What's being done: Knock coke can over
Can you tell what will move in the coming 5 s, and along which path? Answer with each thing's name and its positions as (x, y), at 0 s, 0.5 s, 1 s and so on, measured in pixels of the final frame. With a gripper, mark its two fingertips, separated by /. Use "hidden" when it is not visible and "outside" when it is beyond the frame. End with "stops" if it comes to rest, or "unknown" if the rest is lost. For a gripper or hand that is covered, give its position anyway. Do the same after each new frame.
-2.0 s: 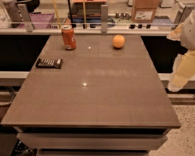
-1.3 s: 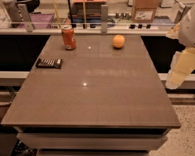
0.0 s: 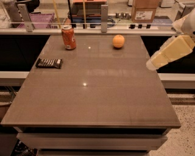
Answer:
robot gripper: (149, 66)/(173, 25) (143, 59)/(173, 21) (137, 53)/(173, 18) (131, 53)/(168, 18) (115, 55)/(153, 21) (105, 55)/(142, 24) (99, 52)/(136, 25) (94, 48)/(129, 24) (87, 46)/(120, 23) (81, 43)/(111, 22) (75, 41)/(103, 22)

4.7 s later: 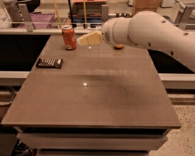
red coke can: (69, 38) (69, 38) (69, 38) (69, 38) (69, 38) (69, 38) (69, 38) (69, 38) (69, 38) (66, 39) (64, 39)
robot gripper: (79, 42)/(108, 22) (73, 40)/(100, 22) (66, 40)/(92, 24) (60, 41)/(85, 25) (60, 41)/(84, 26) (60, 41)/(83, 27) (59, 42)/(81, 28) (55, 41)/(76, 28) (52, 41)/(73, 27) (55, 37)/(65, 30) (56, 36)/(62, 31)

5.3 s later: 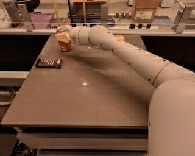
red coke can: (64, 39) (64, 39) (67, 39) (73, 38) (79, 36) (84, 35) (87, 36) (88, 39) (87, 43) (86, 46) (84, 47)
robot gripper: (56, 36)/(62, 31) (55, 36)/(62, 32) (59, 36)/(65, 31) (65, 34)/(71, 30) (71, 33)/(77, 29) (75, 32)/(82, 28) (78, 32)/(85, 28) (78, 36)/(85, 32) (76, 40)/(84, 36) (75, 44)/(83, 39) (73, 46)/(81, 41)

